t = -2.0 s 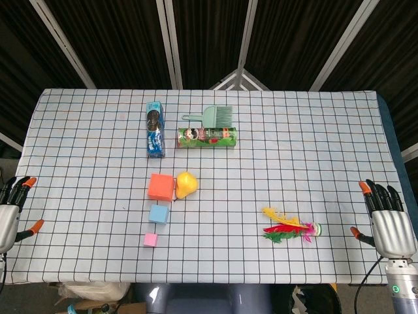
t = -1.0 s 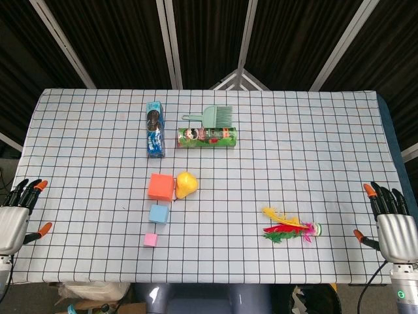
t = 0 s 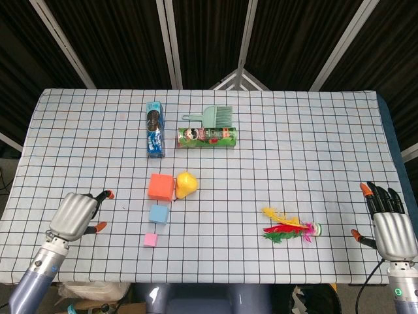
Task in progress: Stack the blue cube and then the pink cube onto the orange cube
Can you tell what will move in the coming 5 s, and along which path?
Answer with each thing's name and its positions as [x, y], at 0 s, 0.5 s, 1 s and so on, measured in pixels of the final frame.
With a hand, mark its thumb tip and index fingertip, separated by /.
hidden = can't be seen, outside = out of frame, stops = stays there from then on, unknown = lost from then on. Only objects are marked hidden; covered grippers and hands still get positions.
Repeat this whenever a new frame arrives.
blue cube: [159, 214] [159, 214] [159, 214] [159, 214] [160, 213] [161, 213] [161, 213] [160, 213] [160, 215] [157, 214] [150, 201]
left robot hand: [106, 224]/[113, 197] [126, 220]/[133, 197] [136, 224]/[144, 203] [144, 225]/[152, 202] [150, 225]/[157, 202] [152, 223]/[159, 201] [155, 223]/[162, 201] [155, 224]/[162, 203] [154, 224]/[160, 204] [151, 222]/[158, 203] [144, 210]/[150, 189]
right robot hand: [352, 230]/[361, 184] [353, 230]/[362, 184] [355, 230]/[366, 184] [357, 230]/[370, 183] [357, 230]/[370, 183] [355, 231]/[365, 184] [354, 231]/[364, 184] stops

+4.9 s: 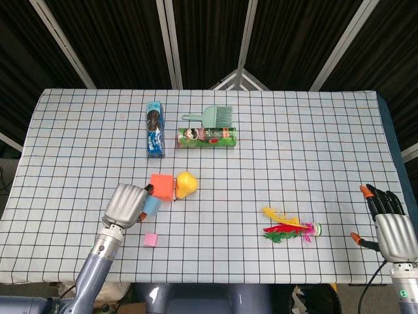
blue cube: [151, 205] [146, 183] [151, 180] [152, 182] [156, 183] stops
left robot hand: [145, 214]/[152, 194] [142, 192]/[142, 170] [148, 190]/[150, 167] [149, 192]/[152, 169] [152, 194]/[155, 170] [154, 194]/[157, 171] [154, 194]/[157, 170] [154, 194]/[157, 170] [154, 195]/[157, 164] [152, 196]/[157, 156] [138, 205]/[142, 170]

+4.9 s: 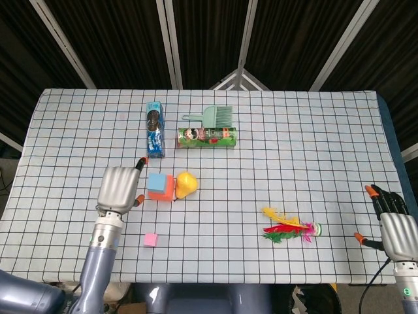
pink cube: [150, 240] [150, 240] [150, 240] [150, 240] [151, 240] [152, 238] [152, 237] [153, 235] [150, 209] [149, 192] [148, 178]
left robot hand: [143, 196]/[146, 160] [118, 239]/[127, 210] [129, 246]/[138, 219] [139, 249]/[148, 225] [144, 248]/[154, 226] [146, 247]/[154, 228] [147, 246]/[154, 229] [148, 243]/[154, 226] [144, 217]/[148, 199] [144, 200]/[147, 181] [144, 187]/[146, 167]

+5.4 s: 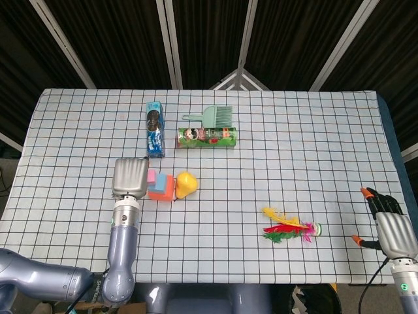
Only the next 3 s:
left robot hand: [144, 186]/[146, 166] [147, 187]/[149, 167] [149, 188]/[152, 168] [150, 188]/[153, 167] [148, 191]/[155, 157] [128, 200]/[133, 161] [82, 218]/[84, 179]

